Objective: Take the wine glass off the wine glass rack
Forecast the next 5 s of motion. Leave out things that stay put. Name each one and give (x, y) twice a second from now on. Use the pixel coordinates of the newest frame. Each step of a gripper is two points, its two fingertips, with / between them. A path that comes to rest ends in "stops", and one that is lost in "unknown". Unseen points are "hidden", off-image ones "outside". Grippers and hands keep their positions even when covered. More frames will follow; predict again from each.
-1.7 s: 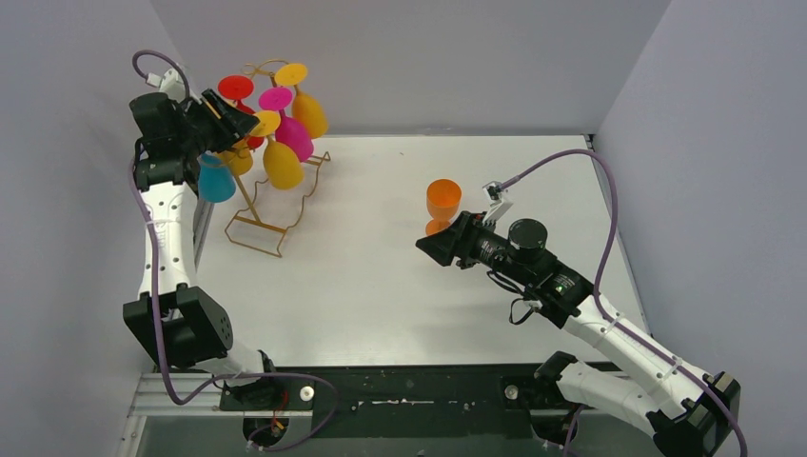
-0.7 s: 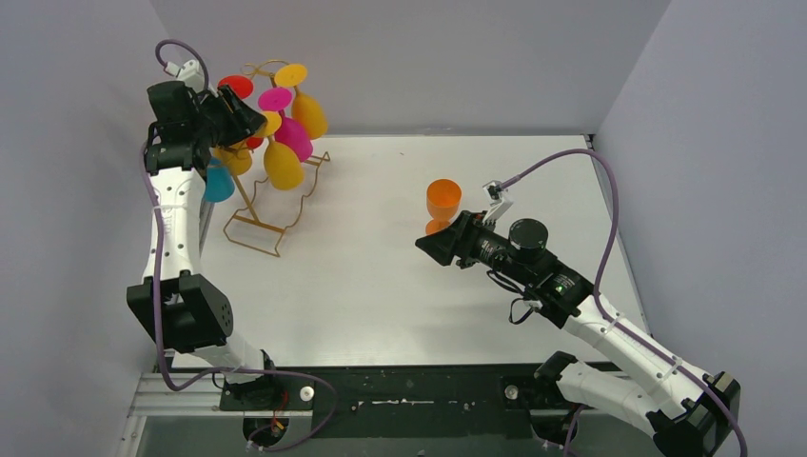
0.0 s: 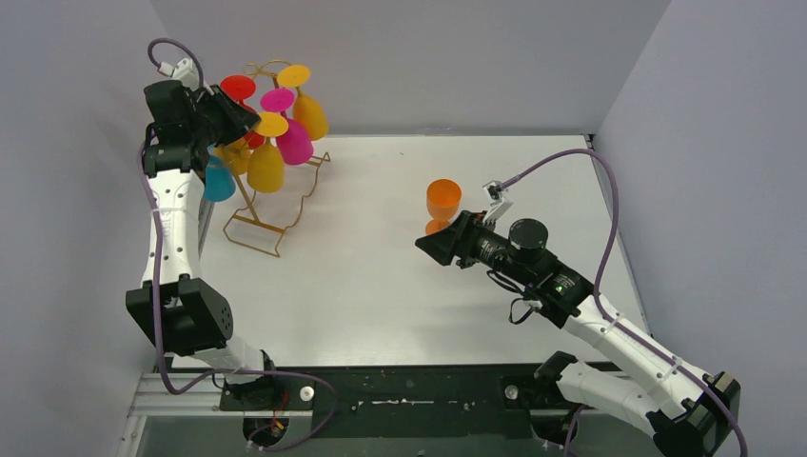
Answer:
yellow wine glass: (267, 158) (268, 157) (268, 156) (271, 153) (282, 155) (322, 182) (347, 217) (363, 248) (374, 257) (378, 251) (375, 249)
robot's left gripper: (255, 120)/(258, 118) (259, 123)/(262, 122) (265, 124)/(266, 124) (268, 124)/(268, 123) (277, 128)/(278, 127) (316, 153)/(317, 153) (352, 214)/(353, 215) (361, 234)/(362, 234) (368, 241)/(369, 241) (369, 255)/(374, 260) (381, 267)/(382, 270)
robot's right gripper: (417, 241)/(433, 239) (417, 241)/(433, 239) (417, 241)/(433, 239) (417, 241)/(433, 239) (416, 240)/(432, 239) (410, 239)/(423, 237) (399, 245)/(409, 245) (389, 254)/(393, 253) (382, 263)/(383, 263) stops

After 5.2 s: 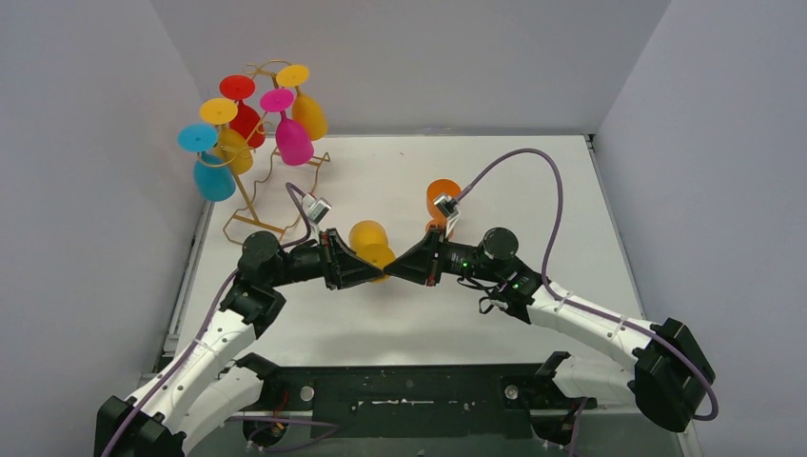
yellow wine glass: (371, 249) (376, 245) (378, 242) (378, 242) (371, 239) (363, 246) (371, 263) (384, 276) (391, 284) stops
robot's left gripper: (384, 270)/(384, 271) (384, 271)/(385, 273) (383, 265)/(384, 267) (384, 265)/(385, 266) (381, 264)/(381, 265) (374, 280)/(374, 282) (371, 313)/(371, 315) (375, 327)/(375, 330) (374, 333)/(373, 336) stops
robot's right gripper: (383, 268)/(384, 267) (385, 263)/(385, 262) (387, 262)/(387, 261) (386, 262)/(387, 261) (385, 267)/(389, 262) (396, 251)/(412, 238) (422, 223)/(445, 217) (412, 228)/(420, 221) (392, 257)/(395, 255) (396, 262)/(396, 259) (400, 269)/(399, 267)

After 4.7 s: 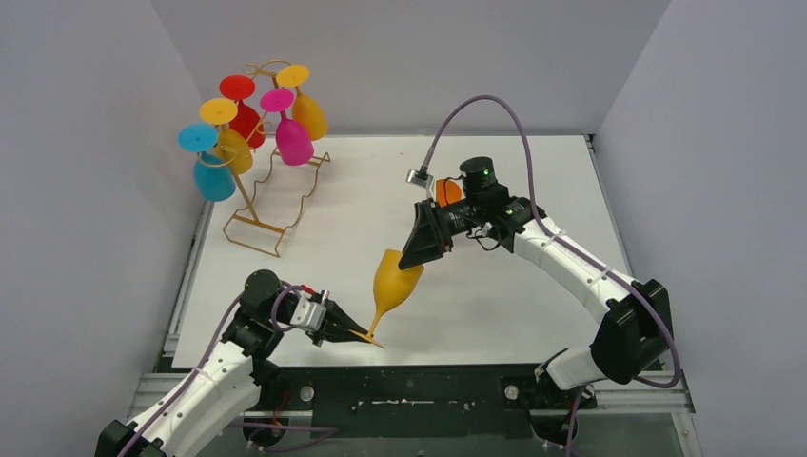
yellow wine glass: (392, 289) (393, 292) (393, 294) (391, 290) (388, 285) (390, 274) (404, 254) (443, 240) (480, 233) (480, 225) (481, 217)
robot's left gripper: (372, 337)/(372, 339) (372, 339)/(371, 342) (371, 341)/(370, 344) (371, 341)/(370, 343) (374, 323)/(370, 341) (367, 286)/(365, 327) (362, 271)/(365, 314) (346, 249)/(361, 277) (337, 238)/(356, 259) (340, 233)/(355, 247) (324, 217)/(349, 233)
robot's right gripper: (398, 266)/(397, 263) (400, 270)/(399, 269) (399, 273)/(398, 272) (399, 278)/(398, 278) (395, 274)/(395, 274) (393, 257)/(394, 256) (404, 241)/(405, 241) (437, 227)/(439, 227) (490, 216)/(493, 216) (486, 208)/(489, 208) (473, 200)/(475, 200)

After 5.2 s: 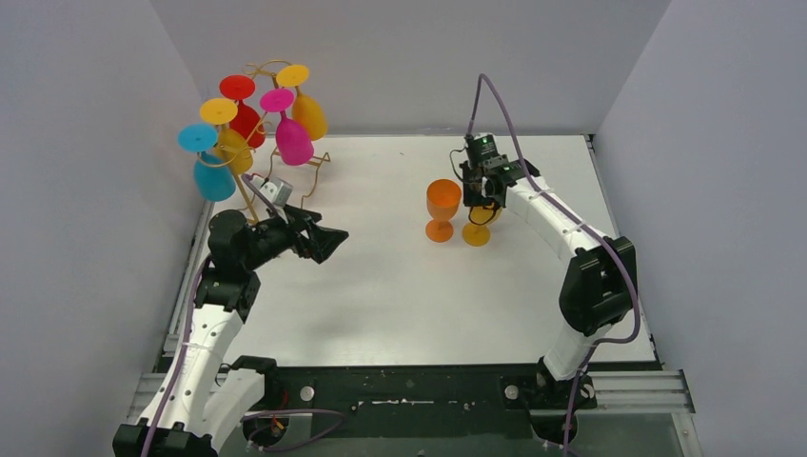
robot's left gripper: (321, 215)/(347, 231) (320, 216)/(346, 231) (318, 215)/(345, 230) (314, 212)/(342, 225) (307, 208)/(337, 215) (296, 180)/(317, 167) (311, 143)/(317, 118) (314, 131)/(336, 111) (312, 210)/(349, 208) (304, 219)/(340, 220) (292, 198)/(327, 204)
robot's right gripper: (469, 202)/(472, 202) (468, 203)/(471, 203) (467, 200)/(470, 200) (462, 196)/(475, 195) (469, 183)/(486, 182) (463, 188)/(484, 190) (468, 184)/(490, 187) (459, 186)/(484, 187) (425, 178)/(445, 177) (433, 182)/(457, 181) (438, 184)/(462, 183)

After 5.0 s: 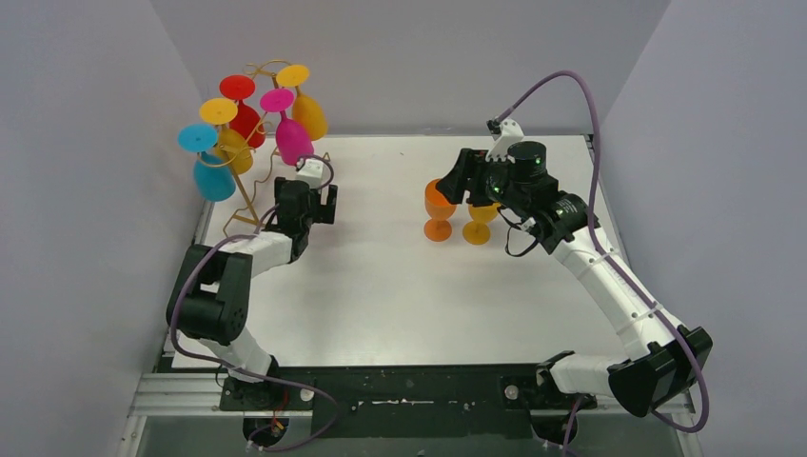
magenta wine glass: (290, 131) (290, 131) (291, 131) (296, 129) (307, 130) (318, 135) (328, 139) (335, 143) (335, 143) (323, 146) (317, 148)
gold wire rack: (264, 173) (264, 173) (264, 173) (270, 173) (280, 175) (290, 179) (299, 183) (305, 186) (305, 186) (291, 186) (286, 187)
blue wine glass: (211, 167) (211, 167) (212, 167) (219, 169) (234, 172) (243, 176) (252, 180) (258, 183) (258, 183) (239, 177) (231, 174)
red wine glass: (245, 114) (245, 114) (245, 114) (249, 114) (258, 116) (269, 120) (279, 125) (286, 128) (286, 128) (279, 125) (275, 124)
yellow wine glass: (230, 140) (230, 140) (230, 140) (236, 141) (248, 143) (258, 147) (268, 151) (275, 154) (275, 154) (261, 150) (255, 149)
yellow wine glass: (305, 106) (305, 106) (306, 106) (309, 105) (317, 104) (328, 109) (339, 113) (347, 116) (347, 116) (340, 122) (337, 124)
robot's left gripper: (292, 198)/(327, 203) (295, 197)/(328, 204) (300, 201)/(333, 207) (311, 197)/(340, 206) (322, 199)/(344, 210) (339, 208)/(355, 223) (340, 223)/(353, 239) (337, 218)/(356, 238) (347, 248)/(373, 258) (314, 254)/(343, 257) (350, 248)/(376, 256)

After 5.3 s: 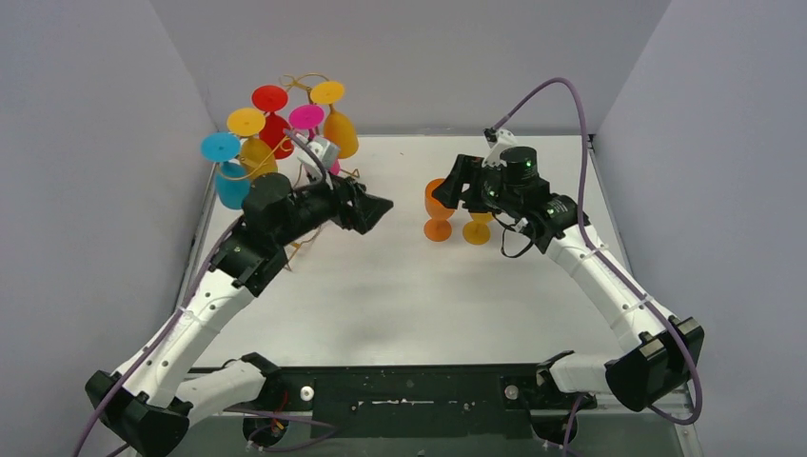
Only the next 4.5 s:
magenta wine glass: (317, 148) (317, 148) (317, 148) (317, 148) (315, 147) (307, 143) (299, 138) (304, 139) (313, 141) (341, 137)
robot's left gripper: (366, 186)/(391, 200) (287, 107)/(316, 102) (283, 119)/(308, 111) (289, 123)/(311, 116) (290, 120)/(300, 115) (293, 112)/(296, 110) (298, 111)/(300, 110) (307, 115)/(308, 114) (314, 119)/(315, 118) (339, 119)/(340, 119)

